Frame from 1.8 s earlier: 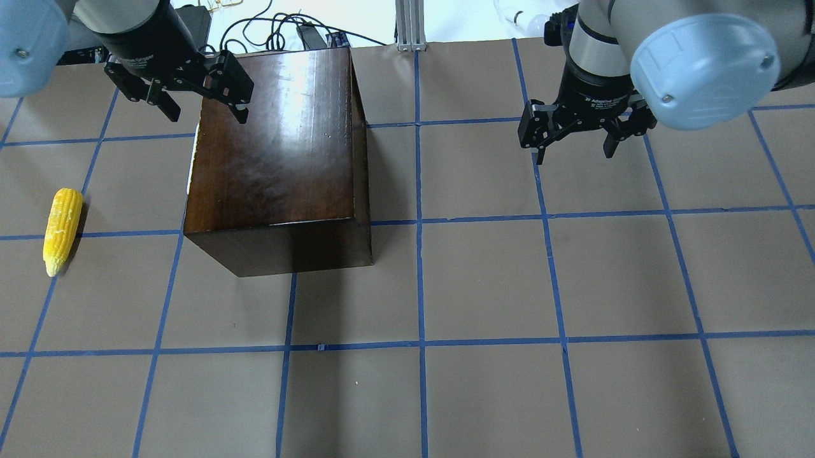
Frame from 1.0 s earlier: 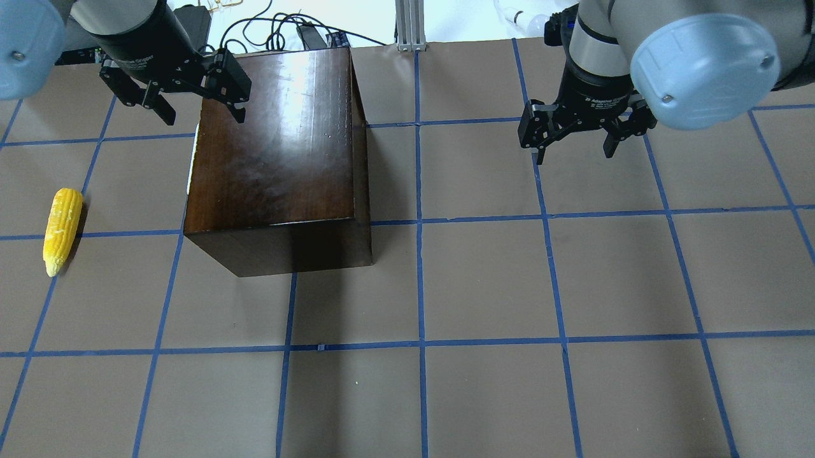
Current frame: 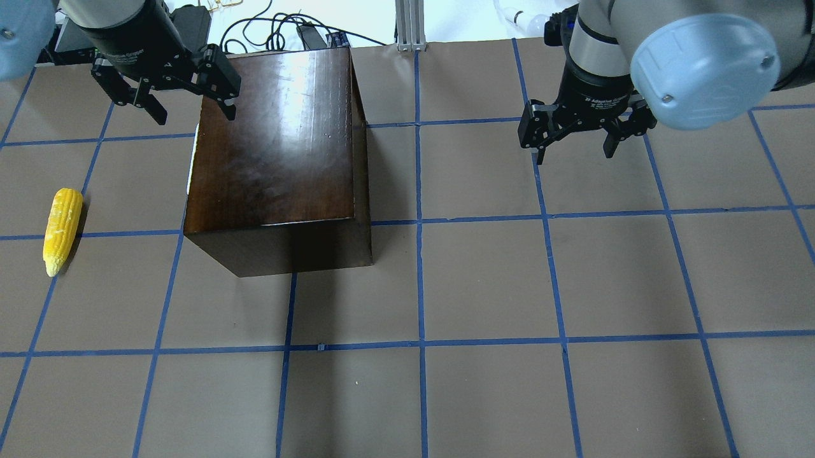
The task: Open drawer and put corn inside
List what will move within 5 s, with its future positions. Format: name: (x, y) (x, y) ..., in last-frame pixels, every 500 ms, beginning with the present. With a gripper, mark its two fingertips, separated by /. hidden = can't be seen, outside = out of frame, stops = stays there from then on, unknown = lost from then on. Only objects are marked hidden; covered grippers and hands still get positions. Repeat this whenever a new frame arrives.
robot's left gripper: (167, 120)/(230, 115) (144, 123)/(202, 117) (112, 129)/(164, 123) (108, 139)/(155, 134) (140, 150)/(180, 141) (150, 161)/(188, 150) (156, 167)/(194, 155) (164, 170)/(200, 157) stops

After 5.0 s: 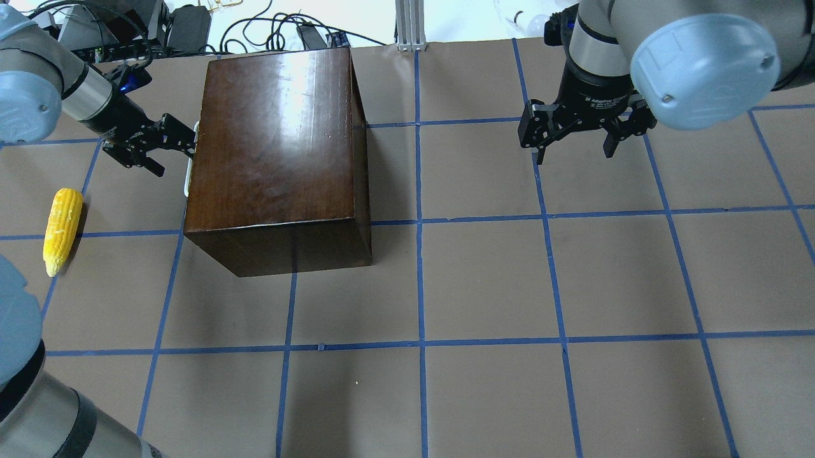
wooden drawer with white handle: (255, 163) (236, 164) (221, 165) (215, 165) (211, 166) (205, 167) (198, 168) stops
robot's left gripper: (166, 174)/(202, 161) (146, 176)/(181, 162) (129, 179)/(165, 163) (121, 178)/(156, 162) (118, 178)/(154, 162) (115, 178)/(151, 163) (102, 181)/(139, 164) (94, 180)/(131, 163) (61, 168)/(103, 154) (37, 178)/(83, 171) (22, 197)/(67, 193)

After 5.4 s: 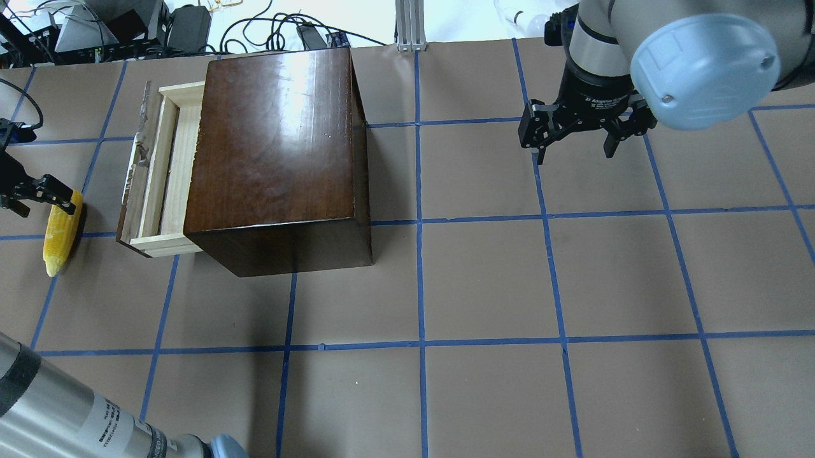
yellow corn cob: (62, 230) (62, 230) (62, 230) (62, 230) (51, 220) (43, 205) (71, 169) (116, 143) (143, 143) (159, 156) (175, 167)
robot's left gripper: (30, 213)/(72, 211) (40, 220)/(81, 217) (51, 219)/(85, 216) (63, 219)/(81, 217) (58, 211)/(70, 210) (49, 188)/(62, 188) (72, 145)/(84, 145) (125, 126)/(139, 125) (146, 134)/(159, 132) (155, 143)/(171, 140) (133, 138)/(181, 129)

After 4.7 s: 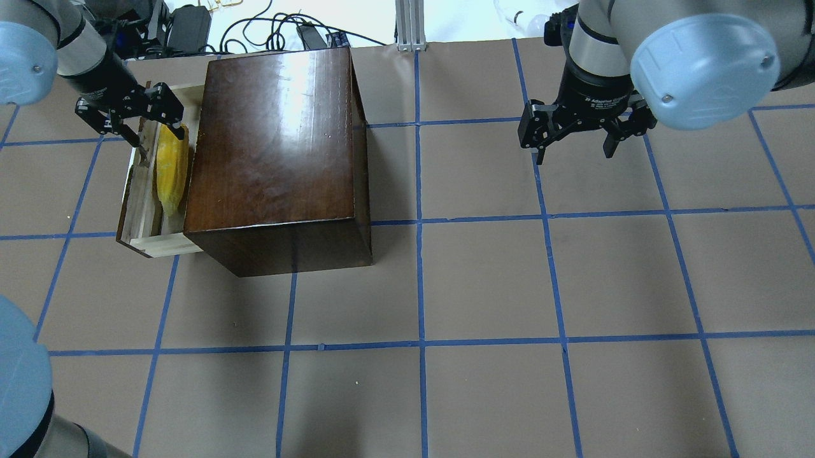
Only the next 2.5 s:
robot's left gripper: (145, 145)/(180, 138) (126, 128)/(175, 120) (133, 107)/(189, 102) (161, 109)/(226, 108) (182, 135)/(249, 139) (184, 128)/(250, 133)

